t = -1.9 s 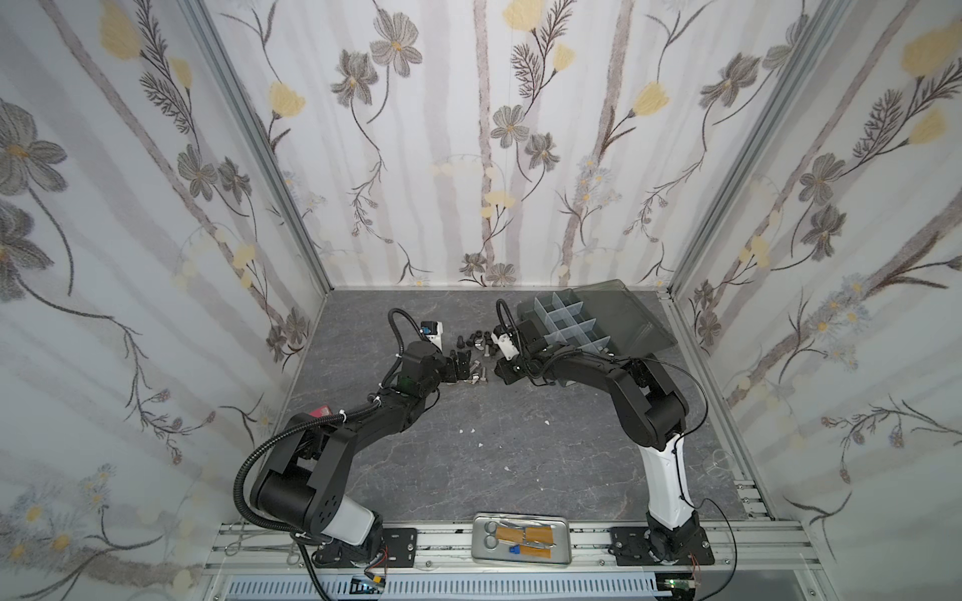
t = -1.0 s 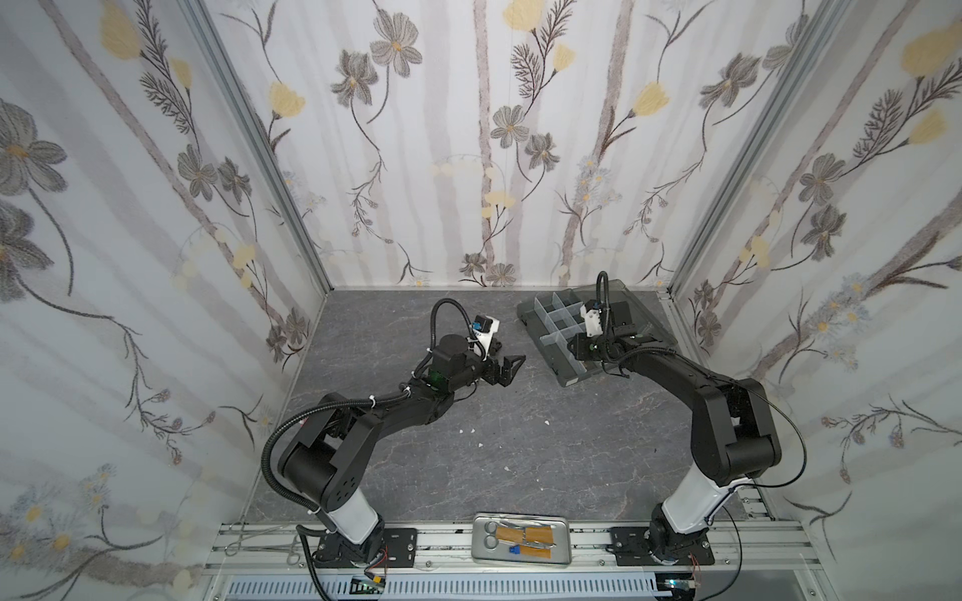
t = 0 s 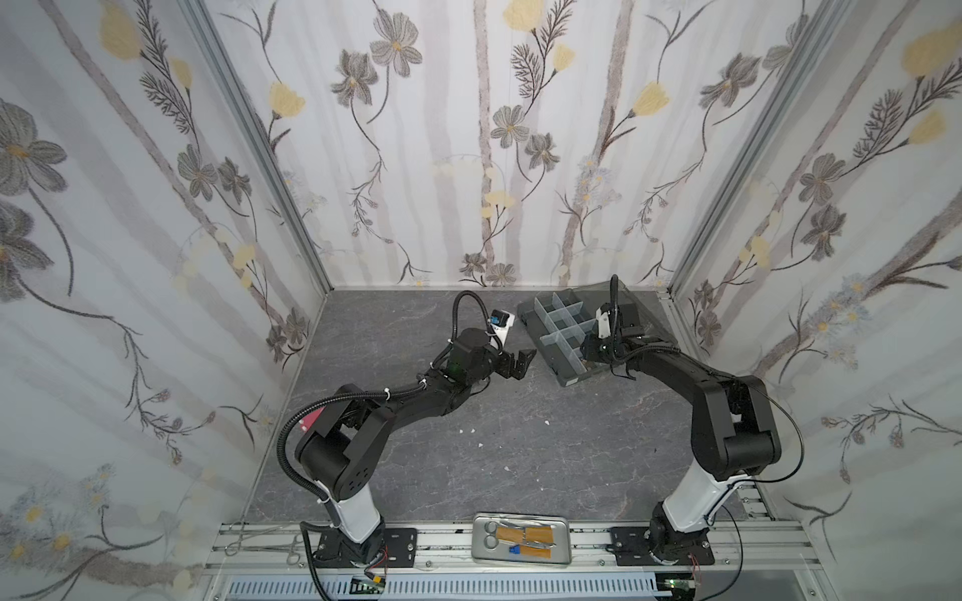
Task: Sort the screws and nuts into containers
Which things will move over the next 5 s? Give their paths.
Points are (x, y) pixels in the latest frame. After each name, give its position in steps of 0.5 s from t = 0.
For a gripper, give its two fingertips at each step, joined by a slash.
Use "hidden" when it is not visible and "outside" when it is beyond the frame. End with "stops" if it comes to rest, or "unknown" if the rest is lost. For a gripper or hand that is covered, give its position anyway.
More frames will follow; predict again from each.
brass wing nut: hidden (457, 380) (457, 380) (457, 380) (457, 380) hidden hidden hidden hidden hidden (588, 365)
robot's left gripper: (506, 336)/(536, 352) (439, 343)/(467, 342) (440, 365)/(456, 365) (450, 375)/(466, 376) (451, 379)/(460, 380) (456, 380)/(460, 380) (470, 353)/(474, 353) (562, 336)/(565, 337) (593, 353)/(596, 354) (595, 348)/(605, 355) (528, 320)/(545, 327)
robot's right gripper: (581, 348)/(594, 350) (505, 356)/(514, 351) (492, 359)/(503, 353) (495, 360)/(506, 355) (496, 360)/(508, 354) (508, 351)/(522, 346) (542, 334)/(556, 334) (603, 330)/(617, 335) (614, 337)/(627, 343) (615, 337)/(628, 343) (568, 343)/(581, 343)

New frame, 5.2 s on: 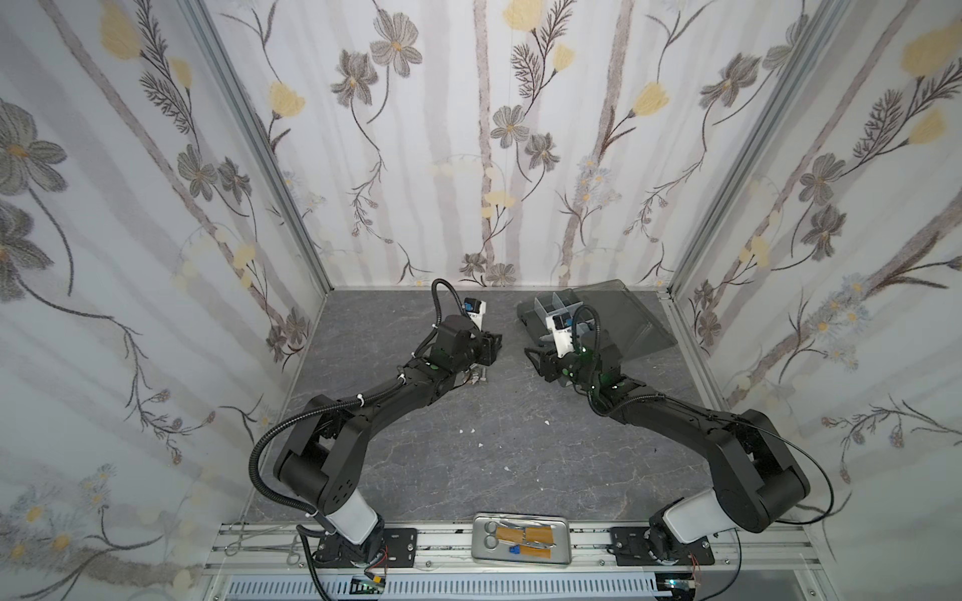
robot's left gripper: (485, 334)/(502, 337) (454, 372)/(468, 371) (464, 381)/(475, 380) (456, 382)/(458, 382) (466, 359)/(468, 359) (538, 328)/(540, 328) (591, 336)/(592, 337) (591, 357)/(593, 358) (579, 337)/(593, 344) (457, 332)/(483, 334) (414, 371)/(452, 372)
robot's right gripper: (527, 350)/(540, 344) (524, 343)/(539, 336) (533, 343)/(549, 337) (535, 342)/(552, 336) (543, 344)/(560, 338) (607, 323)/(626, 329) (626, 331)/(646, 340) (621, 333)/(641, 340) (610, 331)/(629, 337) (532, 327)/(549, 322) (484, 365)/(499, 358)

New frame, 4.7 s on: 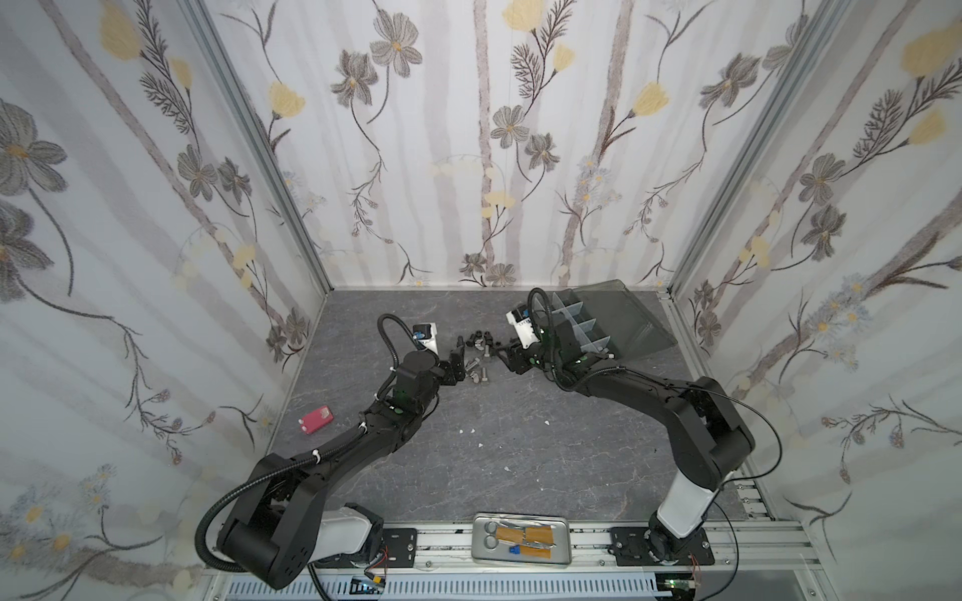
robot's left gripper: (433, 349)/(462, 349) (416, 373)/(453, 376) (414, 380)/(451, 388) (419, 379)/(455, 387) (430, 368)/(465, 377) (437, 364)/(470, 373) (437, 361)/(471, 370) (445, 351)/(478, 362) (495, 357)/(522, 379) stops
robot's right gripper: (497, 349)/(512, 342) (481, 366)/(495, 361) (478, 377)/(491, 373) (488, 375)/(493, 373) (505, 372)/(510, 371) (499, 378)/(507, 376) (502, 374)/(505, 373) (522, 346)/(524, 345) (584, 325)/(587, 326) (595, 319)/(598, 319) (590, 329)/(599, 329)

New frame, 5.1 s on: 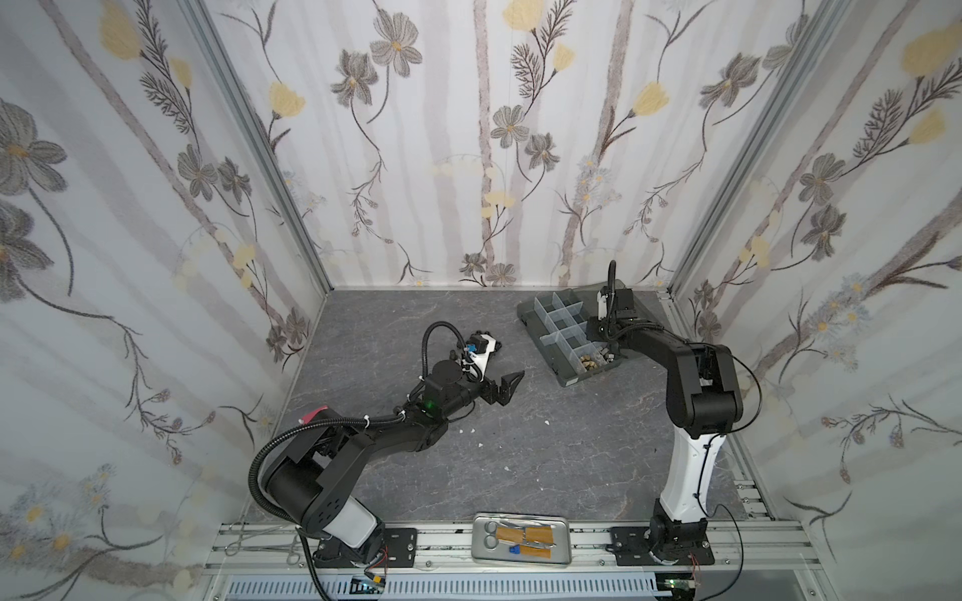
robot's left gripper: (495, 354)/(523, 373) (443, 340)/(476, 344) (425, 349)/(458, 347) (427, 351)/(460, 350) (430, 350)/(462, 349) (430, 350)/(463, 349) (431, 350)/(463, 349) (431, 351)/(464, 350) (433, 352)/(465, 350) (466, 344)/(494, 354) (515, 341)/(541, 360)
robot's right gripper: (591, 328)/(599, 328) (541, 318)/(550, 316) (481, 333)/(489, 331) (479, 344)/(487, 342) (481, 345)/(487, 344) (486, 362)/(487, 361) (481, 359)/(488, 357) (484, 369)/(494, 367) (486, 371)/(488, 371) (499, 344)/(502, 344) (567, 323)/(569, 323)

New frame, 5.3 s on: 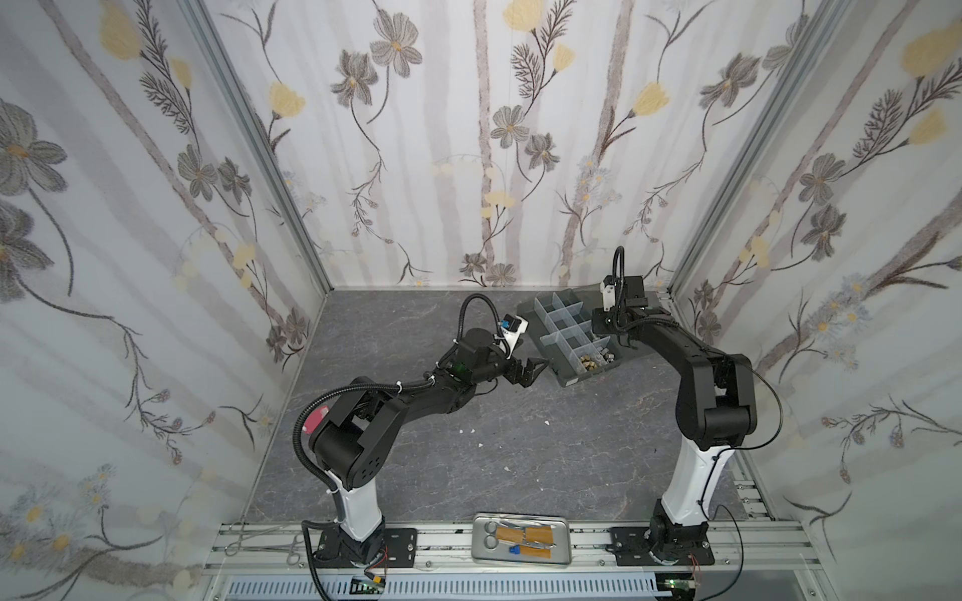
robot's left gripper: (524, 343)/(549, 362) (517, 340)/(543, 359) (485, 326)/(517, 336) (447, 340)/(472, 337) (436, 349)/(460, 344) (436, 348)/(462, 343) (439, 347)/(465, 343) (440, 347)/(467, 343) (450, 342)/(476, 342) (505, 327)/(531, 350) (526, 332)/(551, 354)
robot's right gripper: (596, 321)/(599, 321) (593, 318)/(596, 318) (576, 312)/(587, 312) (493, 336)/(500, 334) (473, 358)/(480, 357) (469, 370)/(480, 370) (467, 359)/(474, 359) (475, 362)/(478, 362) (485, 349)/(488, 348) (552, 323)/(555, 322) (594, 322)/(597, 322)

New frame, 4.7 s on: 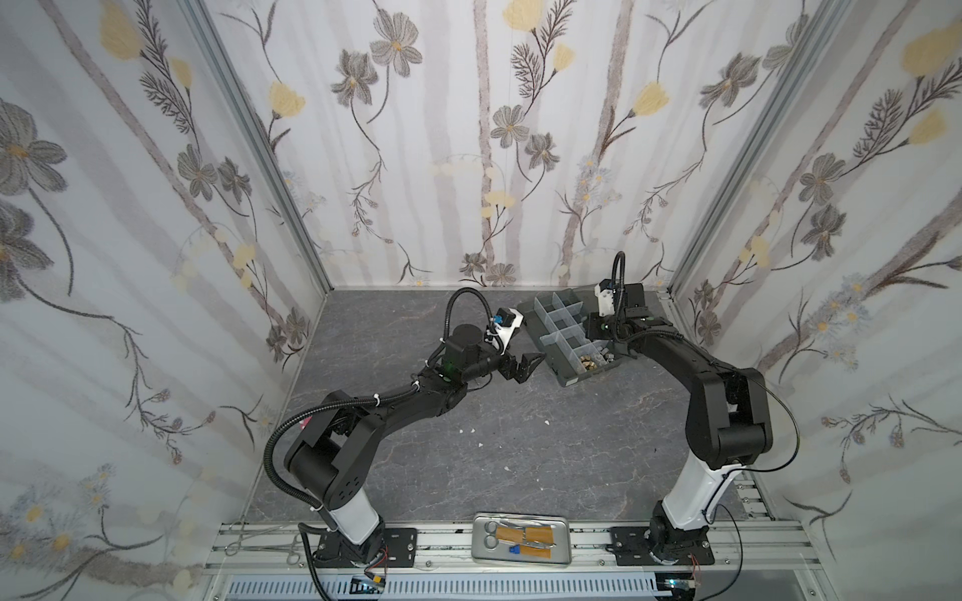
robot's left gripper: (520, 331)/(545, 354) (523, 329)/(549, 351) (516, 328)/(544, 348) (483, 322)/(514, 329) (443, 349)/(476, 353) (442, 348)/(476, 354) (443, 344)/(477, 350) (447, 338)/(481, 344) (494, 336)/(523, 355) (506, 337)/(534, 357) (505, 332)/(534, 349)
robot's right gripper: (584, 324)/(587, 324) (594, 323)/(597, 323) (591, 328)/(601, 329) (552, 330)/(561, 329) (479, 348)/(488, 344) (476, 359)/(485, 355) (478, 360)/(481, 358) (484, 352)/(487, 351) (543, 335)/(547, 334) (578, 333)/(582, 333) (576, 332)/(580, 332)

